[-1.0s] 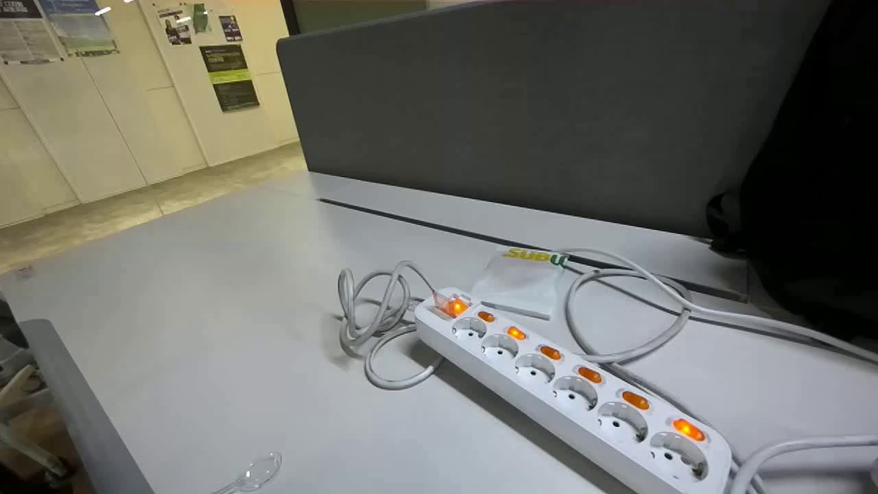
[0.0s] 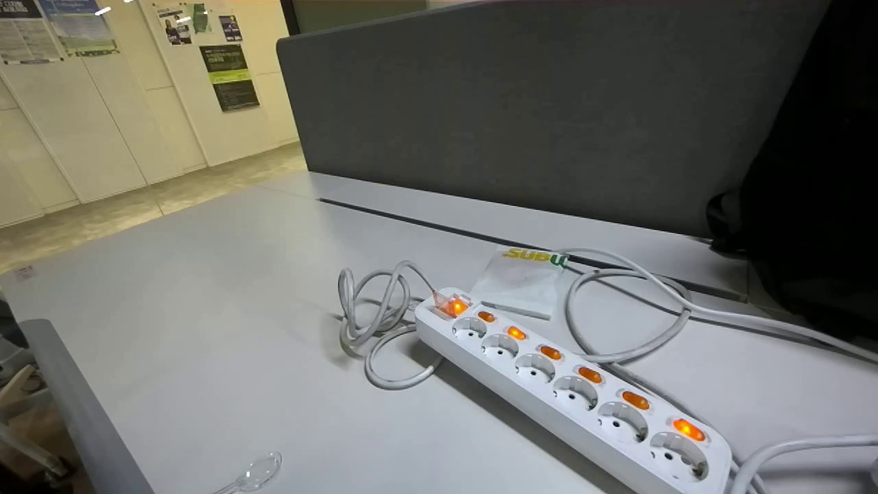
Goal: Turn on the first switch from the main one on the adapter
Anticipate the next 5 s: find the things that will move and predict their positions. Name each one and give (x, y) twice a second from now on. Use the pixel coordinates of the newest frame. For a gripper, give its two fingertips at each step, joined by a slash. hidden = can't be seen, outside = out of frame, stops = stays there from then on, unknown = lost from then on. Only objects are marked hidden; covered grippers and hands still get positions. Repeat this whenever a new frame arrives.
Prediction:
gripper: outside outside (467, 65)/(442, 68) (465, 127)/(465, 127) (474, 132)/(473, 132) (489, 204)/(488, 204) (509, 214)/(508, 214) (520, 253)/(519, 253) (516, 292)/(515, 292) (493, 313)/(492, 313) (490, 314)/(489, 314)

